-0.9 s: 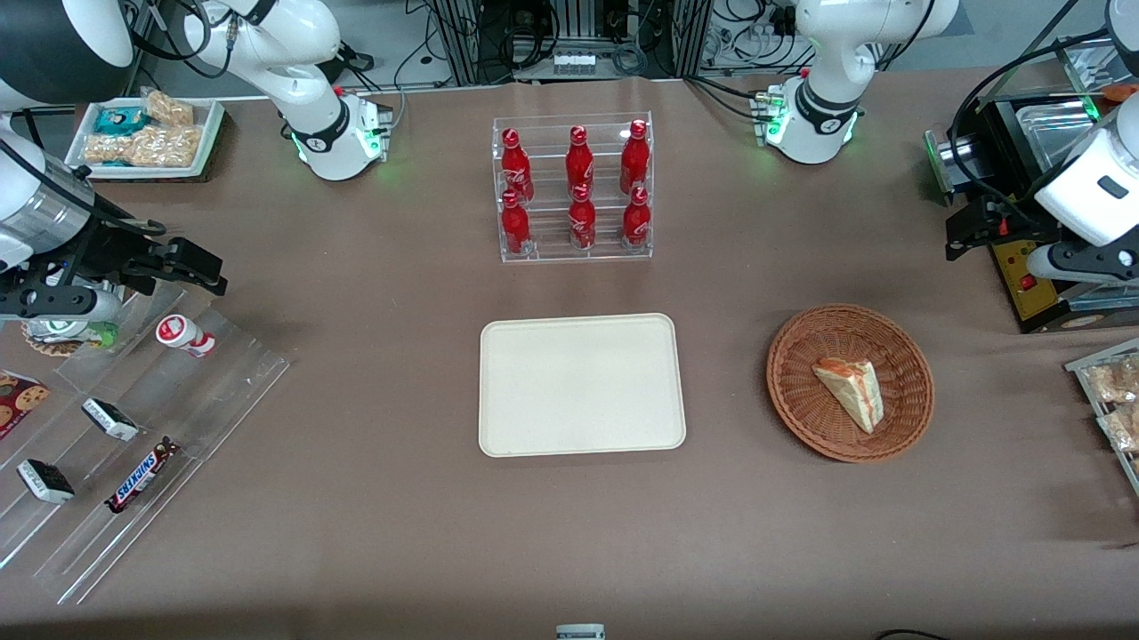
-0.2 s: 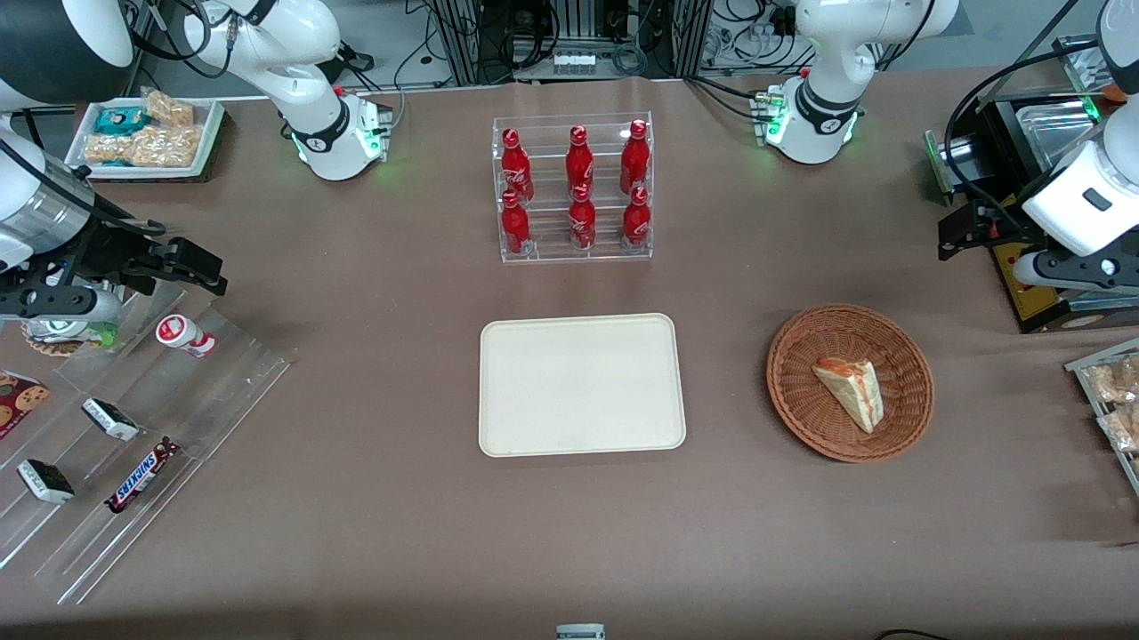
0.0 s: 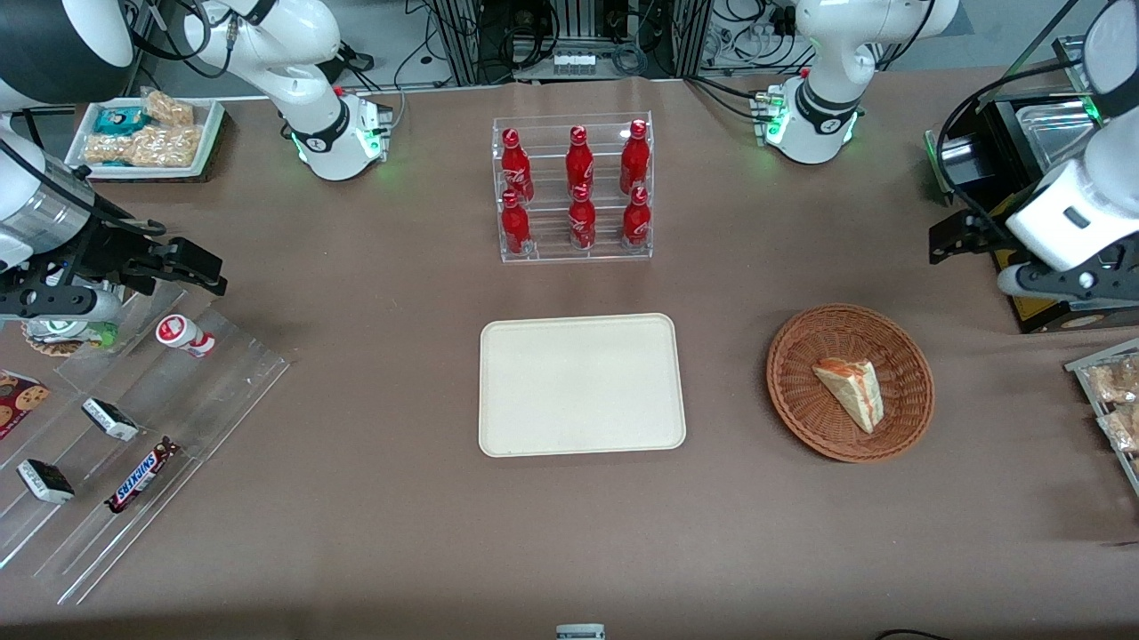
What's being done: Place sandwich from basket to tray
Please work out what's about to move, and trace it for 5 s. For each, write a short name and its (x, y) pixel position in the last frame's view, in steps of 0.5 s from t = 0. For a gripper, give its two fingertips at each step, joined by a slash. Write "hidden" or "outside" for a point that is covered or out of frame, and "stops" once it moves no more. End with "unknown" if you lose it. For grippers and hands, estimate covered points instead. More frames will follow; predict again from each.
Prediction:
triangular sandwich: (851, 389) (851, 389) (851, 389) (851, 389) (852, 392) (819, 397) (716, 404) (639, 406) (611, 400) (587, 395) (587, 395)
gripper: (935, 257)/(1008, 263) (889, 320)/(950, 323) (856, 353)/(906, 340) (851, 389)/(883, 357) (841, 391)/(864, 367) (837, 388)/(848, 378) (708, 388)/(716, 384) (599, 378)/(607, 377) (588, 376)/(595, 375) (567, 377)/(607, 370) (637, 367)/(694, 349)

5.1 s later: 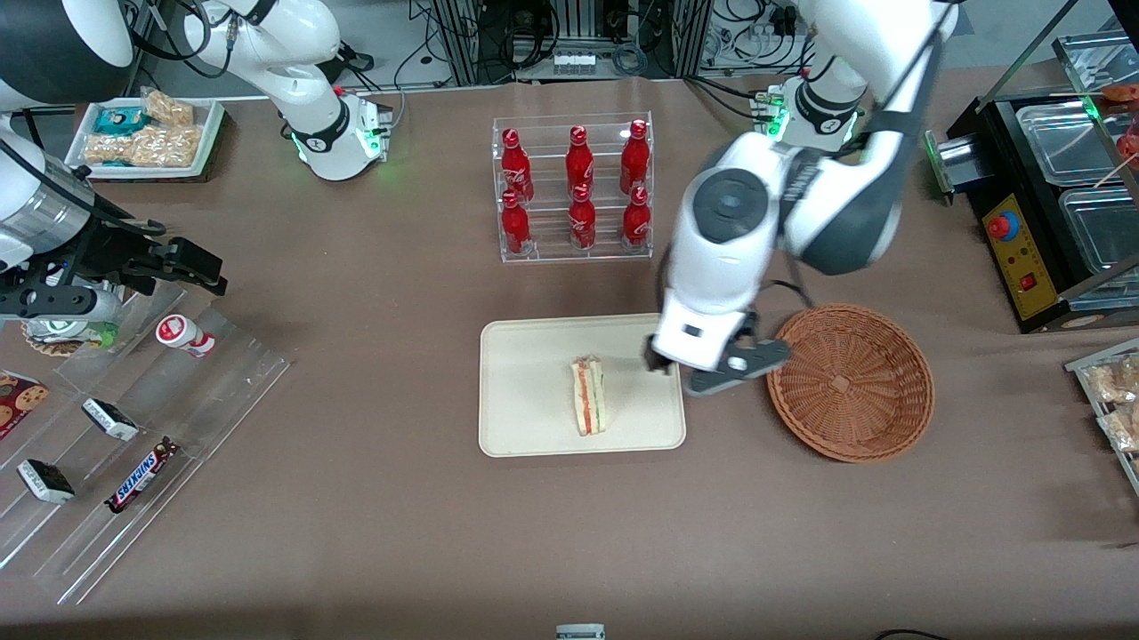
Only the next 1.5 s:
gripper: (668, 370)/(725, 349) (814, 347)/(874, 328) (900, 275)/(969, 271) (941, 252)/(1015, 256)

